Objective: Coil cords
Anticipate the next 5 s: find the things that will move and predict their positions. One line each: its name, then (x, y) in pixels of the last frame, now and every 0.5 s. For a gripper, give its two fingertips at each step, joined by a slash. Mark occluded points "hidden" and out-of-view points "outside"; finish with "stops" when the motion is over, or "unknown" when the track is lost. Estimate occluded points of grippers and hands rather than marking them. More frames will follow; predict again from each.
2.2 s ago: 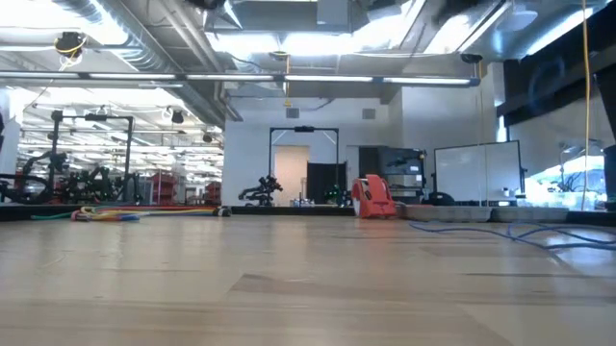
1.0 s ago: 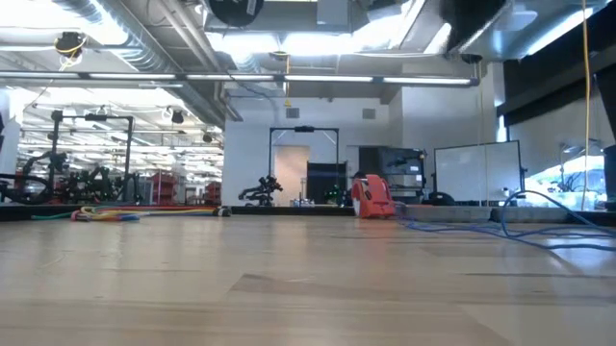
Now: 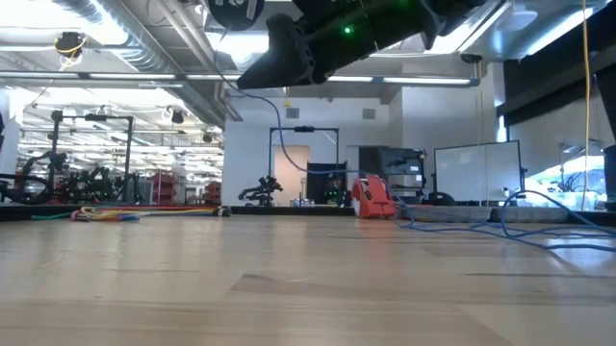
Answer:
blue cord: (462, 213) (462, 213) (462, 213) (496, 223) (496, 200) (515, 225) (486, 206) (492, 210) (532, 212) (520, 216) (508, 219)
black spool: (237, 5) (237, 6) (238, 4) (244, 14) (239, 30) (241, 7) (243, 17) (241, 30) (238, 40) (239, 36) (240, 31)
robot's left gripper: outside outside outside outside (253, 10)/(253, 10) outside outside (253, 12)/(253, 12) (251, 23)/(251, 23) (253, 16)/(253, 16) (253, 10)/(253, 10)
robot's right gripper: (242, 85)/(254, 85) (248, 102)/(253, 101) (241, 90)/(242, 90) outside outside (368, 49)/(368, 48) outside outside outside (403, 42)/(403, 42) (310, 139)/(310, 139)

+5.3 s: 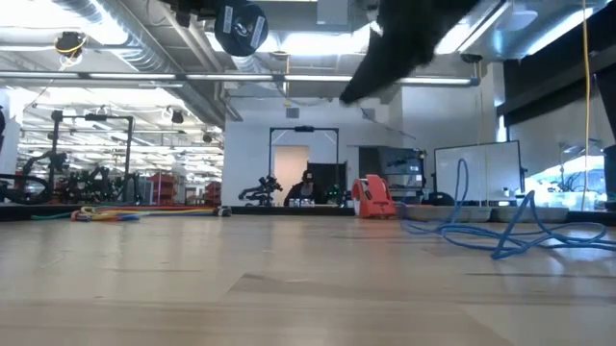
blue cord: (500, 221) (490, 223) (480, 226) (476, 227) (475, 227) (475, 226) (480, 226) (486, 228) (487, 228) (474, 222) (491, 221)
black spool: (241, 28) (241, 27) (241, 27) (242, 26) (244, 21) (244, 14) (243, 14) (242, 18) (242, 20) stops
robot's right gripper: (342, 106)/(344, 106) (295, 58)/(303, 62) (243, 83)/(254, 87) (215, 69)/(227, 76) (215, 74)/(216, 74) outside outside outside (320, 83)/(320, 83) outside outside

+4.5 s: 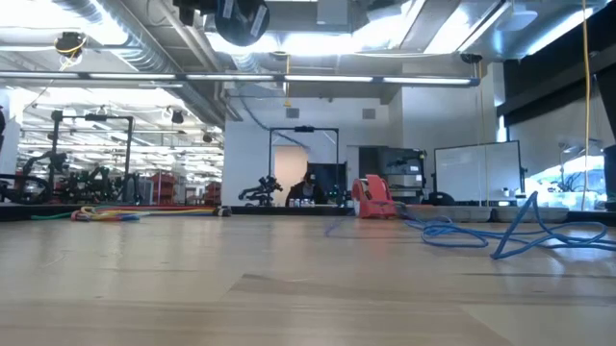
blue cord: (474, 222) (491, 221) (500, 230) (494, 228) (456, 233) (413, 231) (389, 225) (385, 225) (385, 225) (397, 227) (411, 227)
robot's right gripper: outside outside outside (420, 152)/(420, 152) (238, 19)/(238, 19) (276, 68)/(278, 68) (325, 58)/(327, 56) (248, 68)/(255, 76) (246, 89)/(247, 90) (181, 17)/(181, 18) outside

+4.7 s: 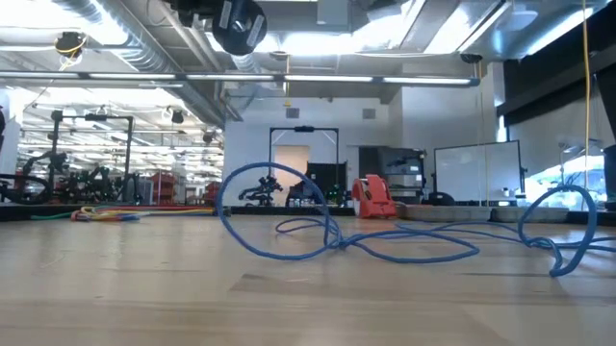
blue cord: (404, 229) (416, 226) (428, 224) (426, 224) (433, 230) (451, 230) (460, 228) (458, 226) (454, 223) stops
black spool: (240, 27) (240, 24) (240, 21) (242, 23) (244, 33) (243, 37) (242, 33) (241, 26) (240, 18) (238, 11) (237, 11)
robot's left gripper: (254, 8)/(254, 8) (254, 7)/(255, 6) (254, 3)/(254, 3) (254, 1)/(254, 1) (258, 20)/(258, 20) (257, 22)/(258, 21) (256, 16)/(256, 16) (256, 15)/(256, 15) (260, 3)/(260, 3) outside outside
robot's right gripper: outside outside (330, 108)/(330, 108) (203, 13)/(203, 14) outside outside (423, 87)/(425, 85) (389, 61)/(383, 67) (295, 6)/(300, 7) outside/(265, 8) (255, 8)/(256, 9)

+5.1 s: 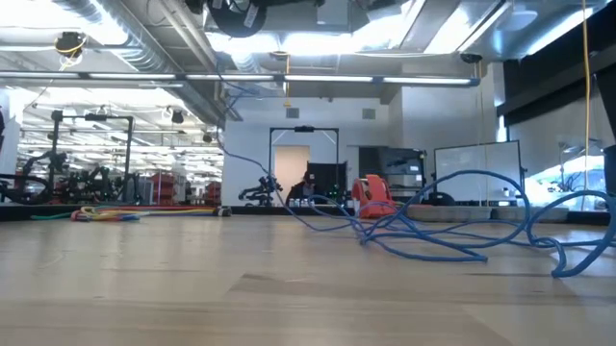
black spool: (237, 11) (292, 8) hidden (280, 3) (274, 1) (276, 4) (275, 4) (274, 5) (291, 3) stops
robot's right gripper: (257, 5)/(257, 6) (316, 7)/(316, 8) outside outside outside outside outside outside (298, 42)/(307, 44) (263, 70)/(273, 71) (264, 58)/(265, 58)

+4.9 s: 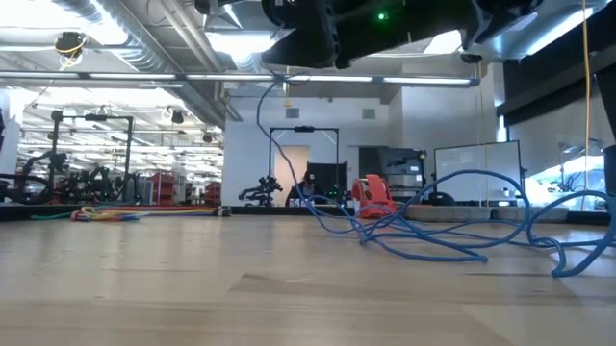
blue cord: (452, 220) (452, 220) (452, 220) (452, 220) (452, 220) (454, 220) (460, 220) (466, 219) (469, 221) (471, 223) (472, 211)
black spool: (290, 4) (290, 4) (290, 4) (290, 4) (289, 5) (289, 7) (289, 7) (290, 7) (290, 4) (288, 4) (289, 24)
robot's left gripper: outside outside outside outside outside outside outside outside outside outside (278, 15)/(278, 15)
robot's right gripper: (265, 59)/(266, 59) (262, 59)/(269, 62) (257, 64)/(267, 66) (262, 88)/(271, 90) (256, 78)/(265, 80) (266, 72)/(276, 70) (259, 71)/(260, 71) outside outside (251, 3)/(251, 3) outside

